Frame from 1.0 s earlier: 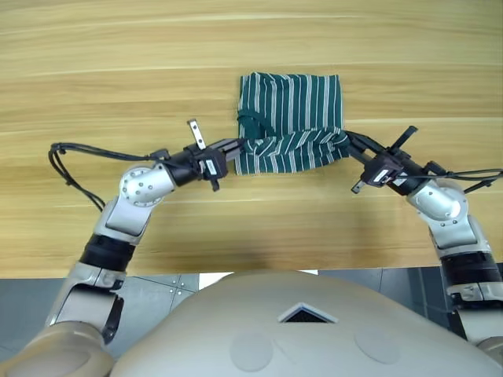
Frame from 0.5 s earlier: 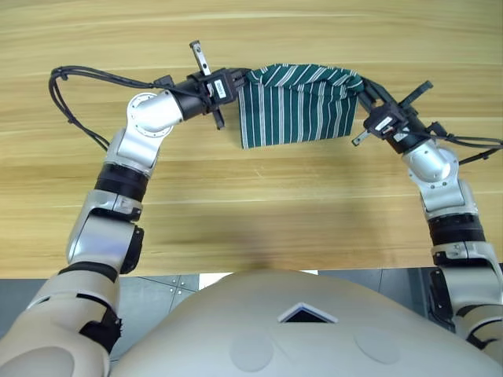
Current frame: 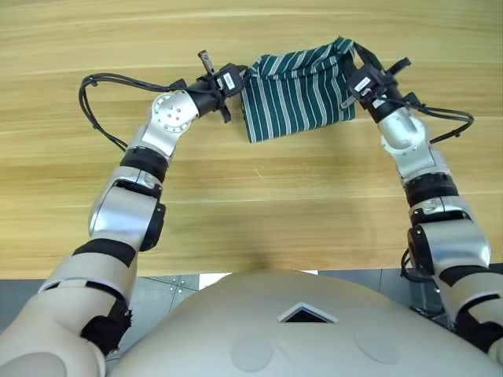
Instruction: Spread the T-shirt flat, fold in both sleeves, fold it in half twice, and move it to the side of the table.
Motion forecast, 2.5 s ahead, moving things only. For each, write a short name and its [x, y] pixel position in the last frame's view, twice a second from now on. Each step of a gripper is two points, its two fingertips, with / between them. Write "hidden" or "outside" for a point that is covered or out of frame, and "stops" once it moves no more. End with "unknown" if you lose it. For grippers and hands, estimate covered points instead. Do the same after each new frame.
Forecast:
green striped T-shirt: [299, 93] [296, 93] [296, 93] [339, 81] [431, 114] [494, 141]
left gripper: [254, 71]/[256, 74] [211, 19]/[233, 46] [97, 75]/[134, 80] [118, 83]/[153, 86] [112, 91]/[147, 91] [105, 96]/[140, 93]
right gripper: [347, 48]/[352, 42] [339, 51]/[373, 27] [251, 64]/[281, 31] [318, 66]/[328, 59] outside outside

